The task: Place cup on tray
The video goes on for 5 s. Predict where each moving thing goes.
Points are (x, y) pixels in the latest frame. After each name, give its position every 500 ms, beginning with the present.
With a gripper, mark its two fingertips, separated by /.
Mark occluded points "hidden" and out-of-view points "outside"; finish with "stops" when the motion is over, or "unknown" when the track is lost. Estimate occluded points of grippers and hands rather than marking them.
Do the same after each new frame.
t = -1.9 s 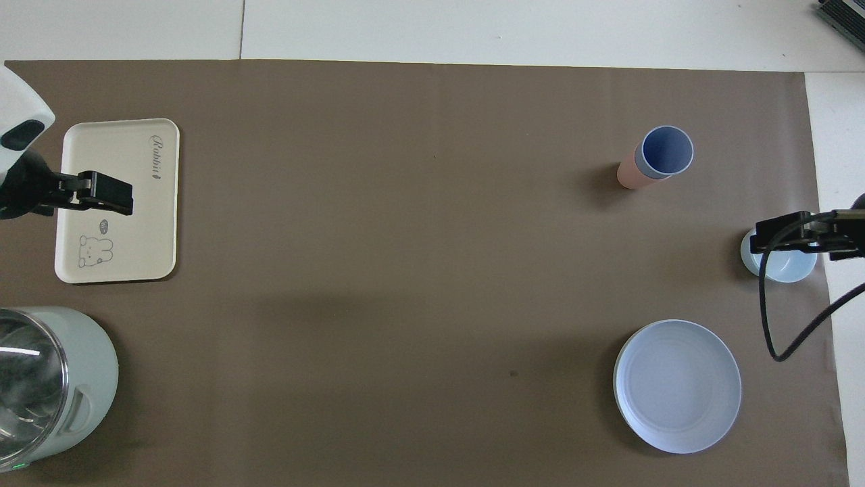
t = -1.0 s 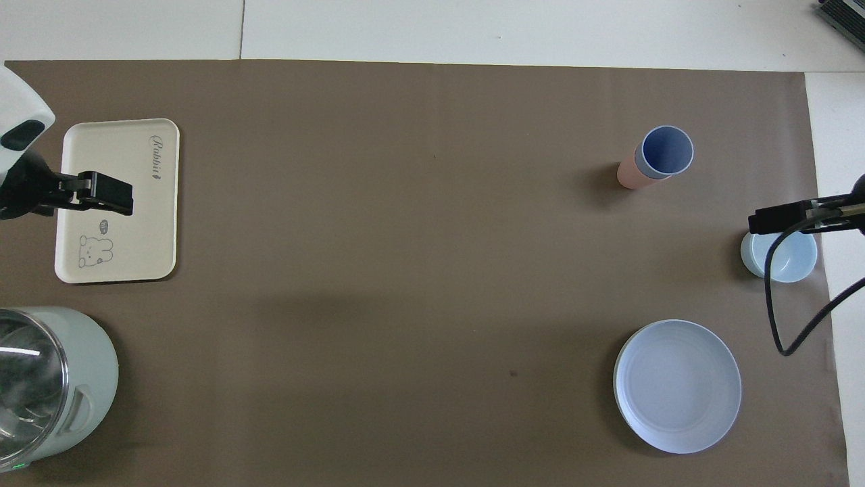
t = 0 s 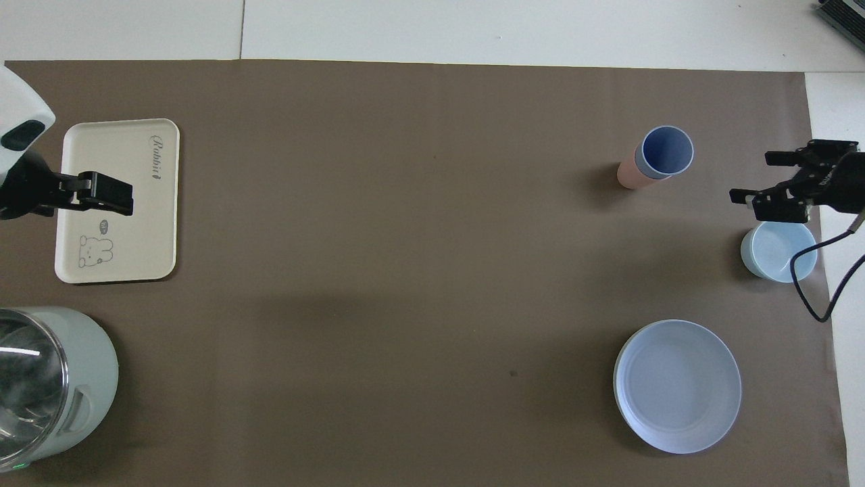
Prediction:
blue cup: (658, 156) (658, 156) (658, 155) (655, 150) (651, 152) (647, 154) (646, 152) (644, 146) (616, 152) (556, 183) (535, 199)
pink cup: (647, 164) (647, 164) (647, 164) (643, 161) (639, 161) (636, 163) (637, 163) (642, 159) (625, 170) (574, 201) (556, 212)
robot's left gripper: (125, 206)/(50, 207) (125, 206)/(50, 207) (125, 206)/(50, 207) (125, 206)/(50, 207) (124, 206)/(50, 207) (124, 206)/(50, 207) (122, 205)/(47, 207) (189, 184)/(132, 198) (364, 112)/(329, 156) (484, 134)/(449, 177) (515, 189)/(484, 218)
robot's right gripper: (769, 158)/(734, 193) (730, 155)/(704, 191) (694, 157)/(671, 192) (673, 142)/(648, 176) (665, 143)/(640, 177) (648, 142)/(623, 176) (642, 141)/(620, 171) (659, 126)/(634, 162) (632, 142)/(603, 184) (562, 179)/(534, 225) (557, 186)/(532, 234)

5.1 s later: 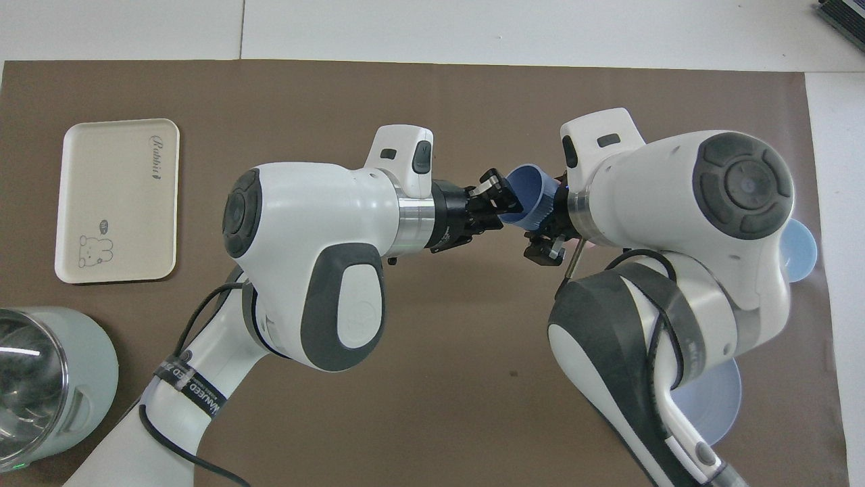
blue cup: (535, 200) (535, 200) (523, 192) (350, 111) (161, 131) (78, 150) (80, 169) (84, 180) stops
pink cup: (556, 212) (557, 212) (557, 211) (564, 205) (623, 159) (655, 142) (653, 142) (650, 160) stops
robot's left gripper: (518, 200)/(497, 219) (515, 212)/(510, 216) (477, 177)/(474, 180) (303, 113)/(301, 116) (119, 130)/(117, 132) (44, 162)/(41, 163) (44, 177)/(41, 178) (57, 158)/(17, 179) (103, 151)/(45, 156) (128, 188)/(57, 179) (104, 224)/(25, 214)
robot's right gripper: (558, 185)/(533, 234) (561, 186)/(536, 235) (562, 180)/(536, 228) (568, 178)/(542, 226) (622, 131)/(591, 173) (659, 118)/(632, 151) (654, 125)/(629, 156) (657, 139)/(634, 172) (653, 144)/(630, 177) (655, 141)/(630, 178) (677, 127)/(650, 168)

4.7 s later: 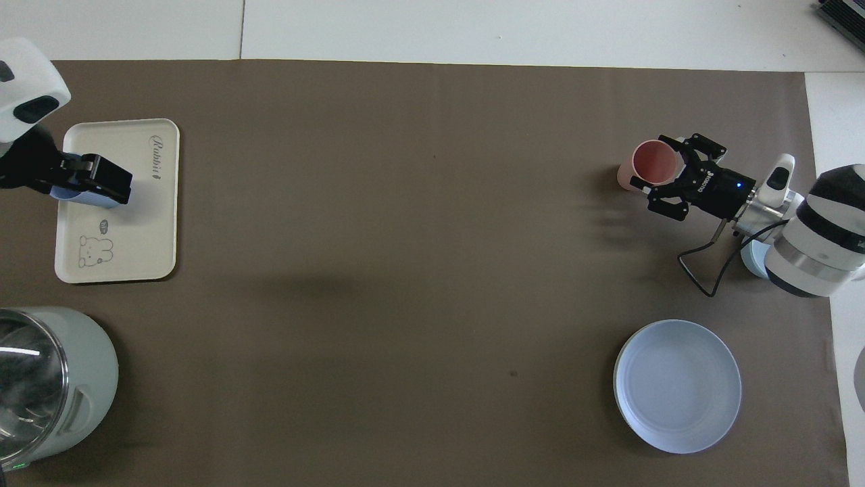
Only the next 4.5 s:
robot's left gripper: (102, 210)/(23, 201) (109, 234)/(31, 225) (100, 236)/(25, 233) (95, 233)/(20, 232) (97, 226)/(22, 227) (101, 219)/(25, 221) stops
robot's right gripper: (661, 135)/(635, 174) (700, 125)/(674, 169) (735, 143)/(699, 187) (803, 184)/(737, 202) (849, 239)/(775, 240) (864, 230)/(789, 230) (862, 248)/(788, 248) (857, 248)/(782, 248) stops

